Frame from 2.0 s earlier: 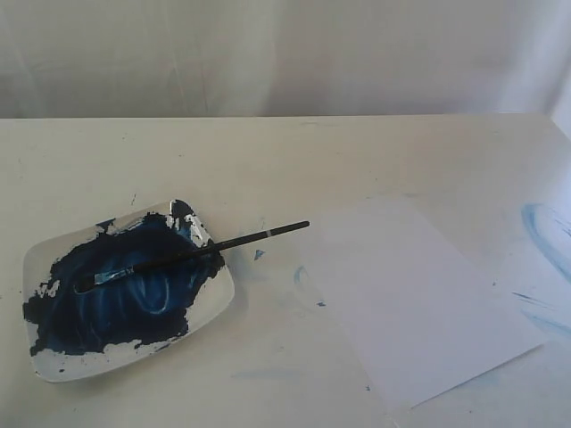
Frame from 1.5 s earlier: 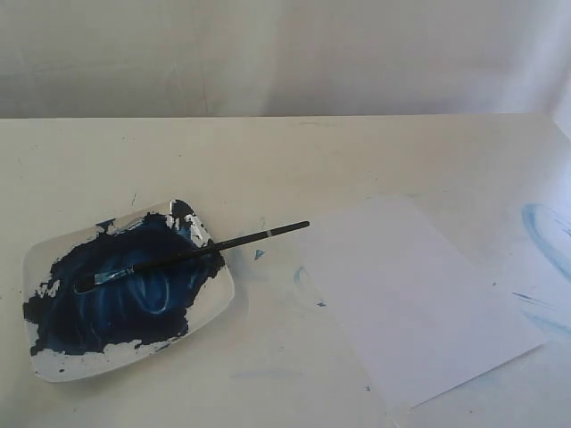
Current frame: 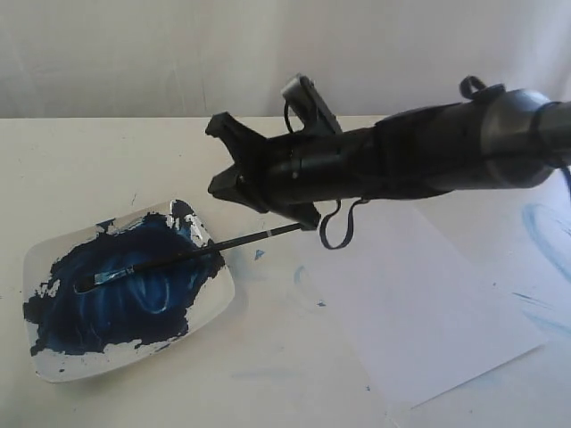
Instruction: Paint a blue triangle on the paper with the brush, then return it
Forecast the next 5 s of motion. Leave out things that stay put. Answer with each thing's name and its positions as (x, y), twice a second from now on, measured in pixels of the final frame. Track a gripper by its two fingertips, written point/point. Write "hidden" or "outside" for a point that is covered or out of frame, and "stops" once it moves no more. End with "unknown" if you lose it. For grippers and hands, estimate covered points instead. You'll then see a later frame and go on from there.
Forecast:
robot's right gripper: (209, 186)/(209, 186) (244, 248)/(244, 248) (232, 246)/(232, 246) (235, 235)/(243, 252) (239, 226)/(245, 244) (236, 232)/(242, 249) (241, 228)/(248, 246) (243, 228)/(249, 245) (244, 228)/(251, 245) (231, 234)/(237, 251) (232, 233)/(238, 250)

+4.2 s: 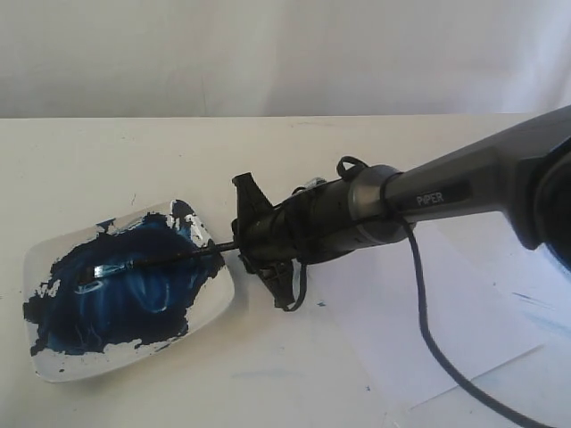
black paintbrush: (193, 253) (193, 252) (193, 254) (194, 242) (195, 222) (213, 172) (211, 125) (181, 111) (143, 114) (133, 122) (144, 107)
robot's right gripper: (238, 238)/(244, 256) (232, 233)/(238, 251) (233, 235)/(238, 249) (235, 237)/(238, 246) (242, 208)/(246, 216) (234, 114)/(242, 119) (223, 95)/(233, 97) (189, 45)/(200, 49) (101, 16)/(112, 18) (118, 100)/(127, 97) (137, 116)/(146, 113)

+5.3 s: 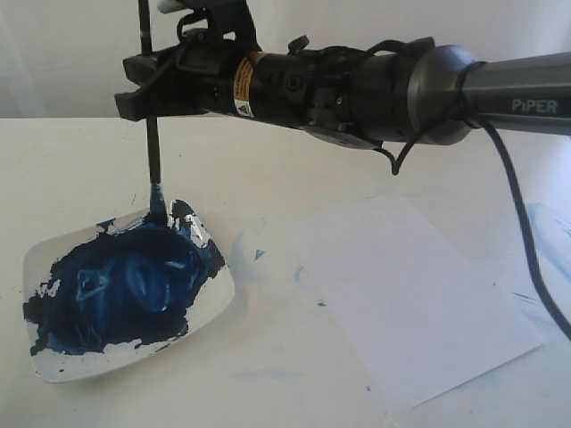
black paintbrush: (150, 98) (129, 94) (275, 17) (448, 17) (468, 31) (476, 33) (487, 35) (498, 38) (493, 50) (462, 75) (442, 93)
robot's left gripper: outside outside outside outside outside outside (98, 67)/(101, 69) (233, 231)/(235, 233) (328, 282)/(329, 284) (341, 281)/(343, 283) (337, 282)/(339, 284)
robot's right gripper: (126, 68)/(135, 64) (107, 57)/(116, 54) outside outside outside outside outside outside outside (468, 20)/(475, 19) (443, 45)/(449, 44)

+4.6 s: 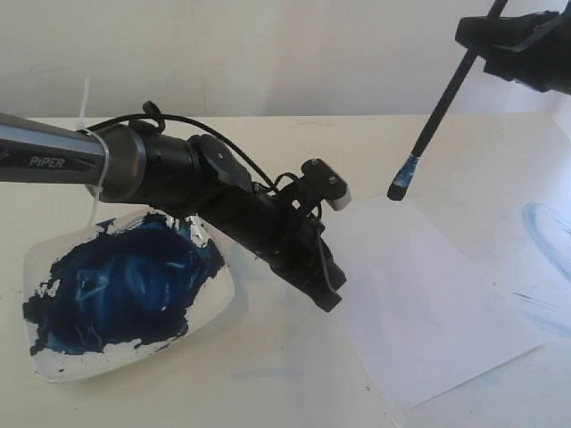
black paintbrush: (457, 81) (438, 96) (434, 103) (431, 109) (431, 112) (431, 114) (424, 130) (401, 145) (415, 145) (440, 142) (455, 132)
robot's right gripper: (459, 27)/(467, 26) (440, 48)/(446, 47) (431, 66)/(436, 65) (430, 67)/(435, 66) (429, 68)/(435, 67) (428, 73)/(433, 72) (417, 102)/(422, 101) (389, 115)/(393, 113) (390, 118)/(394, 116) (428, 112)/(434, 111) (453, 109)/(459, 107)

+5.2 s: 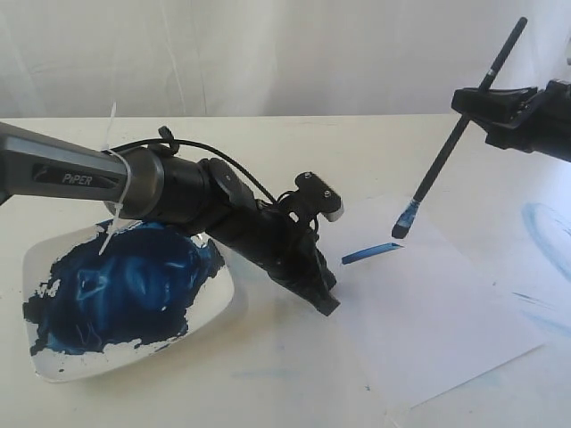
black paintbrush: (460, 128) (465, 105) (418, 117) (403, 139) (398, 150) (406, 157) (421, 165) (433, 171) (444, 174) (449, 176) (451, 177)
robot's right gripper: (454, 100)/(459, 98) (469, 50)/(476, 50) (419, 69)/(428, 70) (398, 100)/(407, 102) (392, 113)/(401, 114) (401, 125)/(410, 126) (418, 133)/(427, 133) (428, 140)/(438, 140) (439, 140)/(449, 140) (444, 139)/(455, 138) (446, 136)/(456, 136)

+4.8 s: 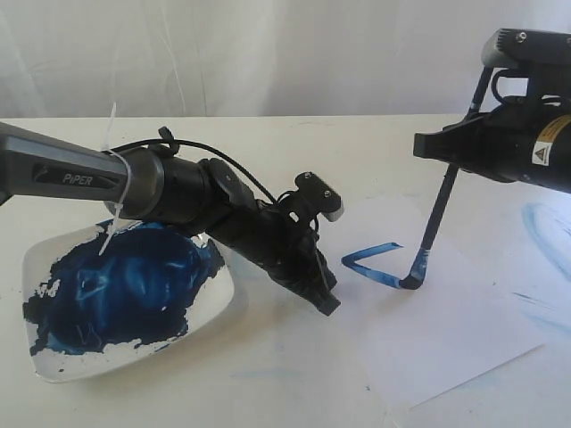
black paintbrush: (451, 177) (451, 177) (462, 150) (450, 129) (490, 127) (492, 129) (484, 145) (487, 151) (489, 157) (492, 160) (496, 160)
robot's right gripper: (445, 137)/(456, 137) (446, 136)/(456, 136) (460, 107)/(471, 106) (441, 96)/(451, 97) (516, 88)/(527, 91) (504, 96)/(515, 100) (495, 117)/(505, 121) (495, 119)/(505, 124) (496, 131)/(505, 136) (511, 130)/(521, 135) (516, 126)/(525, 132)

